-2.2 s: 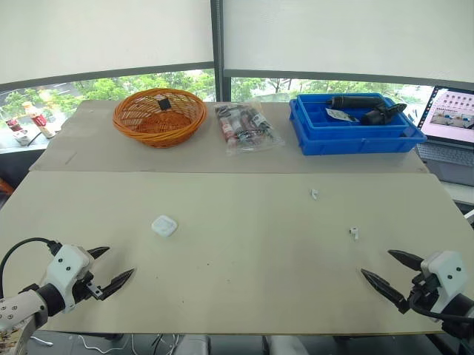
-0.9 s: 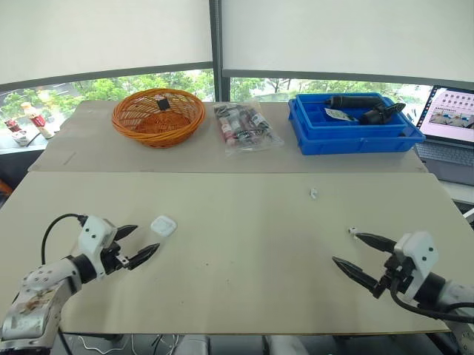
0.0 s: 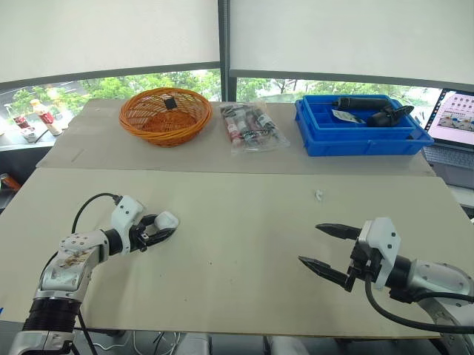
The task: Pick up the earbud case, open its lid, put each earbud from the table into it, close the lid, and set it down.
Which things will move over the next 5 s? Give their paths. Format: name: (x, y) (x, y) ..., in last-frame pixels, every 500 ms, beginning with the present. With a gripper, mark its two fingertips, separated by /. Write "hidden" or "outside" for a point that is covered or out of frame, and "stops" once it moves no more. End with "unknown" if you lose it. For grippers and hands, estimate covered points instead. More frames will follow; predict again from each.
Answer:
white earbud case: (167, 221) (218, 236) (250, 242) (258, 241) (258, 241) (263, 242) (271, 246) (270, 249) (267, 249) (269, 246) (269, 237)
left gripper: (161, 215)/(176, 229) (216, 225)/(225, 248) (251, 228)/(253, 258) (260, 227)/(258, 259) (260, 226)/(258, 258) (246, 224)/(248, 260) (251, 227)/(253, 265) (264, 233)/(265, 264) (269, 239)/(270, 260) (270, 241)/(272, 255) (272, 236)/(276, 247)
right gripper: (315, 226)/(298, 257) (299, 236)/(281, 260) (276, 237)/(258, 254) (265, 241)/(247, 255) (265, 246)/(250, 255) (270, 245)/(259, 254) (276, 244)/(269, 257) (277, 243)/(272, 258) (274, 243)/(270, 258) (277, 238)/(273, 258) (282, 220)/(276, 260)

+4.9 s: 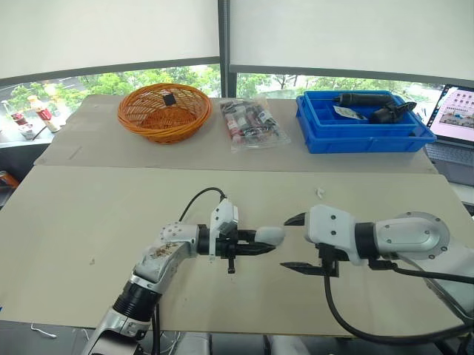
white earbud case: (270, 237) (268, 238) (268, 243) (241, 217) (221, 211) (220, 212) (221, 213) (222, 214) (223, 217) (222, 224) (221, 225)
white earbud: (320, 193) hidden hidden hidden (317, 194) (313, 193) hidden hidden hidden (330, 270) (363, 298)
left gripper: (273, 236)/(276, 247) (271, 237)/(275, 249) (270, 246)/(273, 258) (243, 220)/(251, 228) (224, 214)/(232, 220) (222, 214)/(231, 220) (223, 216)/(232, 222) (224, 217)/(233, 223) (224, 220)/(233, 227) (224, 228)/(232, 235) (223, 229)/(231, 236)
right gripper: (284, 224)/(279, 264) (274, 206)/(265, 245) (281, 194)/(270, 231) (337, 217)/(314, 246) (396, 255)/(361, 269) (376, 231)/(345, 239) (325, 177)/(303, 180) (320, 185)/(305, 188) (307, 207)/(300, 212) (321, 264)/(320, 273) (348, 290)/(350, 305)

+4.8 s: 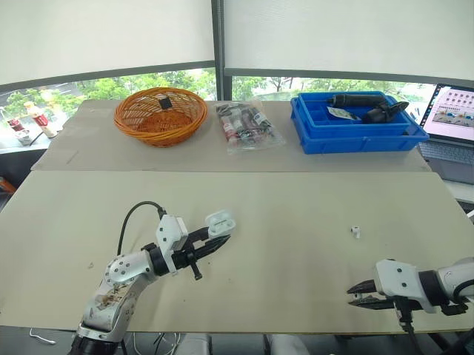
white earbud case: (221, 224) (221, 226) (221, 227) (224, 231) (224, 233) (226, 234) (230, 231) (239, 203) (243, 198) (234, 210) (233, 223)
white earbud: (361, 297) (367, 300) (371, 301) (374, 303) (373, 302) (371, 300) (371, 284) (284, 207) (250, 186) (307, 241) (361, 303)
left gripper: (223, 229)/(231, 236) (223, 230)/(232, 237) (224, 231)/(232, 238) (226, 237)/(234, 243) (227, 238)/(235, 246) (228, 239)/(236, 246) (232, 236)/(239, 243) (241, 207)/(250, 214) (245, 202)/(253, 209) (236, 214)/(243, 221) (234, 229)/(241, 237)
right gripper: (347, 292)/(347, 302) (351, 288)/(354, 309) (352, 280)/(356, 308) (376, 291)/(372, 309) (374, 292)/(371, 309) (369, 295)/(367, 306) (367, 279)/(365, 289) (283, 203)/(276, 210) (252, 181)/(245, 184) (305, 236)/(299, 243) (353, 298)/(354, 310)

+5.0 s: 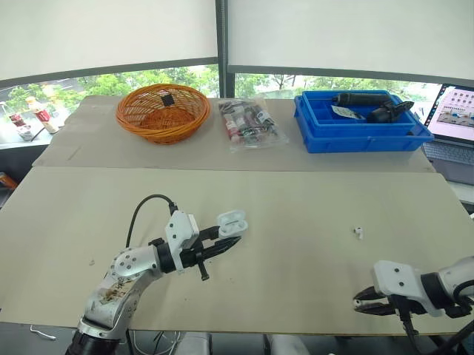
white earbud case: (233, 223) (232, 226) (232, 227) (234, 229) (236, 231) (237, 233) stops
left gripper: (234, 229)/(241, 237) (234, 231)/(241, 240) (234, 232)/(242, 240) (235, 234)/(243, 242) (237, 236)/(244, 245) (238, 238)/(246, 247) stops
right gripper: (353, 298)/(354, 310) (357, 298)/(359, 309) (355, 295)/(359, 311) (354, 292)/(359, 311) (356, 292)/(361, 309) (357, 292)/(361, 308) (355, 299)/(358, 317) (355, 291)/(358, 310) (355, 277)/(361, 303) (359, 281)/(365, 305) (363, 285)/(370, 306)

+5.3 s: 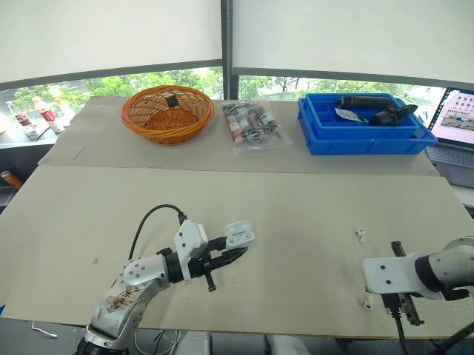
white earbud case: (239, 234) (239, 234) (240, 234) (242, 235) (242, 236) (242, 237) (245, 232) (251, 212) (258, 192) stops
white earbud: (368, 303) (369, 303) (370, 302) (370, 302) (369, 302) (369, 302) (354, 289) (302, 238) (250, 186) (249, 186) (248, 190)
left gripper: (240, 240)/(248, 248) (240, 240)/(248, 248) (241, 239)/(249, 248) (242, 240)/(250, 249) (243, 241)/(251, 249) (243, 241)/(251, 250) (245, 236)/(253, 245) (252, 216)/(260, 225) (258, 195)/(266, 204) stops
right gripper: (366, 288)/(373, 307) (368, 292)/(373, 306) (375, 286)/(380, 304) (372, 289)/(376, 309) (367, 295)/(370, 312) (366, 297)/(368, 310) (352, 284)/(352, 295) (302, 233)/(299, 240) (253, 181)/(246, 185) (251, 181)/(245, 184) (250, 185)/(243, 189)

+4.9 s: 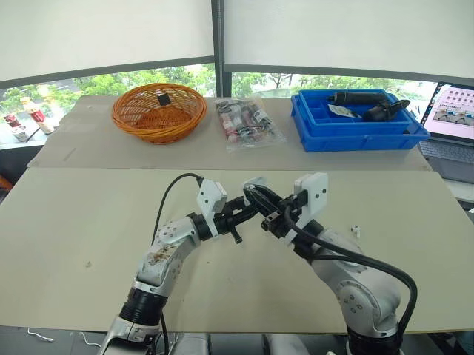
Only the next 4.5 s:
white earbud case: (256, 192) (253, 192) (250, 192) (236, 196) (234, 200) (235, 202) (236, 203) (237, 208) (235, 222) (237, 228)
white earbud: (248, 189) (249, 191) (252, 193) (241, 197) (239, 201) (240, 203) (241, 205) (241, 209) (239, 223) (242, 230)
white earbud: (356, 231) hidden hidden (359, 233) (359, 233) (360, 234) (360, 236) (359, 244) (351, 278) (386, 311)
left gripper: (256, 195)/(264, 204) (254, 196)/(262, 204) (251, 195)/(260, 203) (237, 198)/(246, 206) (235, 201)/(244, 209) (236, 203)/(244, 211) (237, 205)/(245, 213) (237, 210)/(246, 217) (236, 224)/(244, 231) (238, 230)/(247, 238)
right gripper: (250, 185)/(244, 189) (269, 187)/(256, 196) (301, 190)/(278, 206) (407, 258)/(378, 263) (425, 266)/(387, 270) (403, 255)/(375, 258) (382, 243)/(363, 246) (361, 240)/(352, 244) (344, 272)/(344, 283) (378, 305)/(381, 317)

